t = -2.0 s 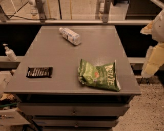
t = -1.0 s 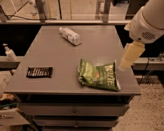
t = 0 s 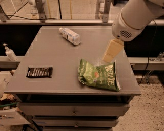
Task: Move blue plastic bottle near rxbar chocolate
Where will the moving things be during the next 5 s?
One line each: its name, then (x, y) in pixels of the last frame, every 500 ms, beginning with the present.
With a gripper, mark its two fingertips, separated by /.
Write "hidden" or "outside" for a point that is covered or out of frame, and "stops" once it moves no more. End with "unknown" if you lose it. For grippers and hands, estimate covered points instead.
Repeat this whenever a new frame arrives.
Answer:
robot gripper: (104, 63)/(113, 26) (96, 56)/(107, 24) (87, 49)/(99, 22) (77, 44)/(88, 21) (67, 43)/(78, 21) (64, 45)/(74, 24) (63, 46)/(73, 27) (63, 45)/(72, 29) (66, 45)/(73, 35) (68, 43)/(73, 35) (69, 41)/(74, 34)

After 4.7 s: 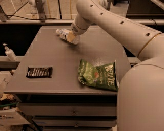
clear plastic bottle with blue and white label: (69, 36) (68, 35) (66, 35) (59, 37) (56, 42) (52, 51) (48, 59) (44, 64) (44, 64) stops
black rxbar chocolate bar: (40, 72) (40, 72) (40, 72) (40, 72) (40, 72) (40, 72) (39, 74) (38, 76) (37, 76) stops
robot gripper: (69, 42)/(74, 35) (69, 41)/(74, 34) (70, 41)/(75, 33) (67, 45)/(71, 34) (64, 49)/(68, 38) (62, 56)/(64, 46) (58, 64)/(59, 53) (56, 68)/(56, 57) (55, 69)/(55, 57) (55, 71)/(54, 56) (58, 76)/(52, 51)

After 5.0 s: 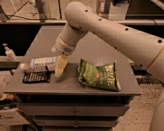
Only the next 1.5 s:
robot gripper: (58, 76)/(52, 51) (61, 71)/(56, 43) (66, 63)/(64, 34) (69, 55)/(71, 27)

